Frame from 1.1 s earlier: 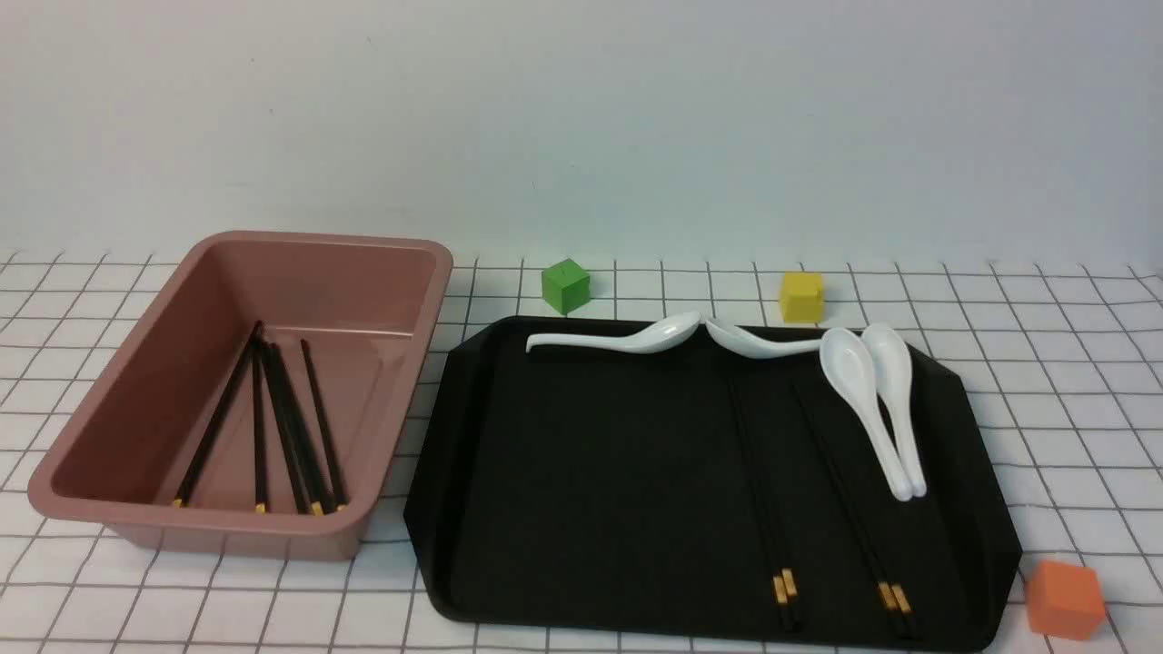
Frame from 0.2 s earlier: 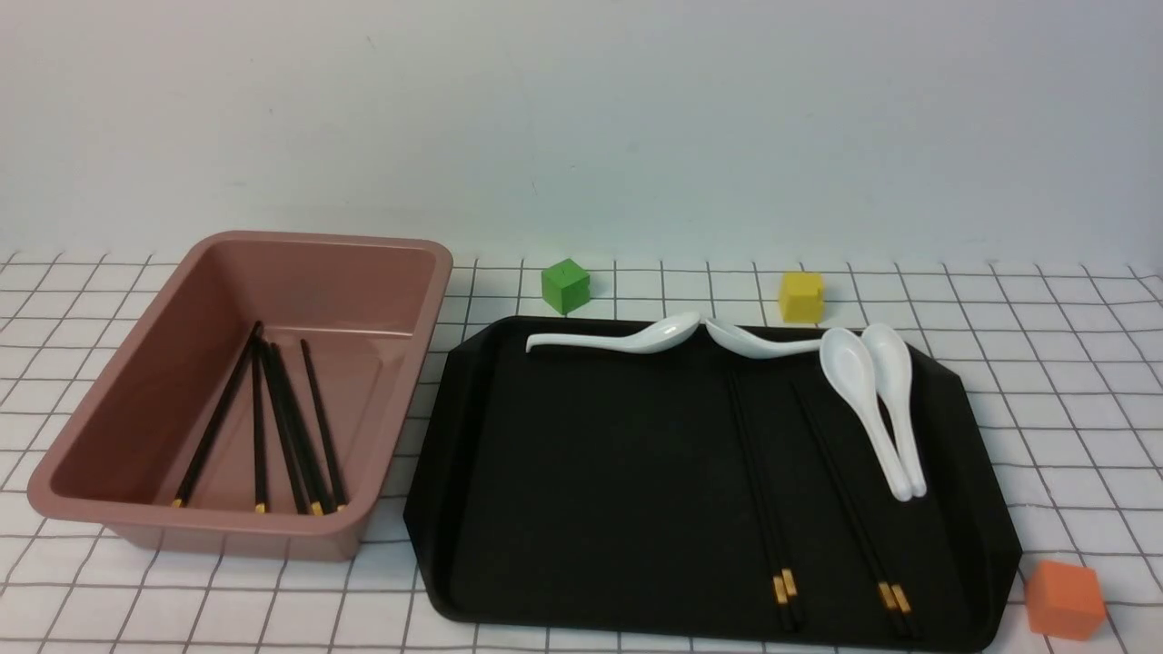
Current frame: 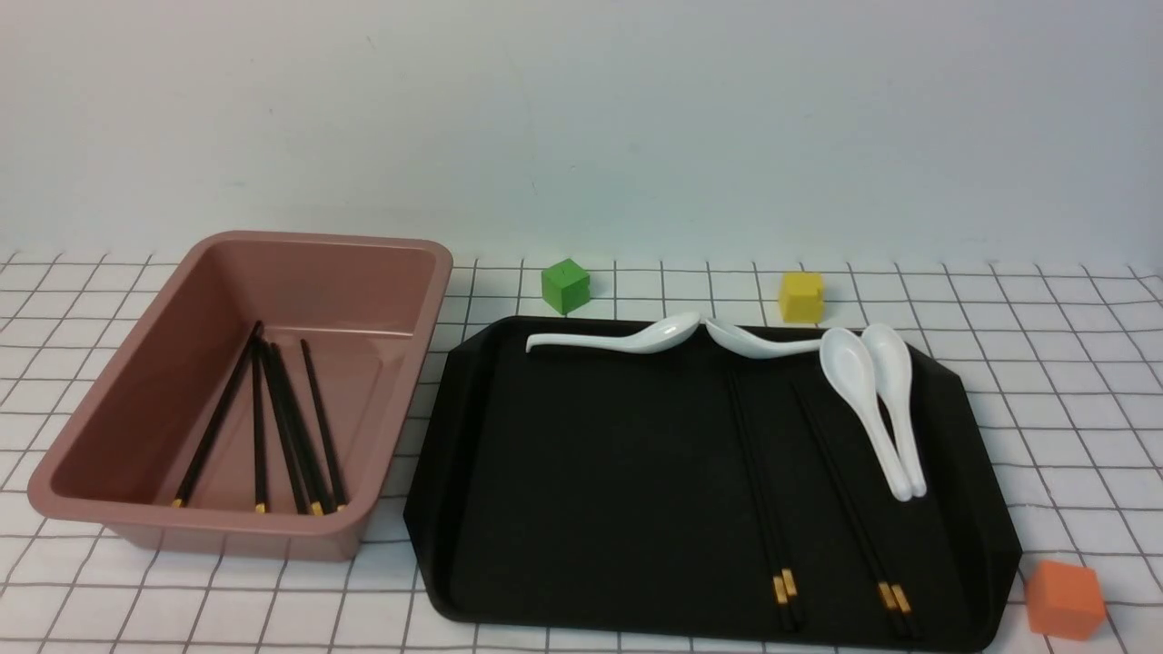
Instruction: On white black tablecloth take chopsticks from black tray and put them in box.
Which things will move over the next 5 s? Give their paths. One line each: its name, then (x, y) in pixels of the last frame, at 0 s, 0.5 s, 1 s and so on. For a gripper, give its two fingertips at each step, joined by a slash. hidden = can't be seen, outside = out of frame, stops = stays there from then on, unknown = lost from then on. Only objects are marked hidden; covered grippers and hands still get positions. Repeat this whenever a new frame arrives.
pair of black chopsticks with gold bands: (761, 498) (761, 498) (761, 498) (761, 498) (749, 487) (657, 403) (505, 367) (271, 418) stops
robot's right gripper: outside outside outside (903, 610)/(942, 600) (767, 556)/(817, 546) (769, 592)/(789, 588) (444, 395)/(467, 392) (295, 441)/(324, 435) (737, 282)/(737, 282) (924, 572)/(924, 571) outside

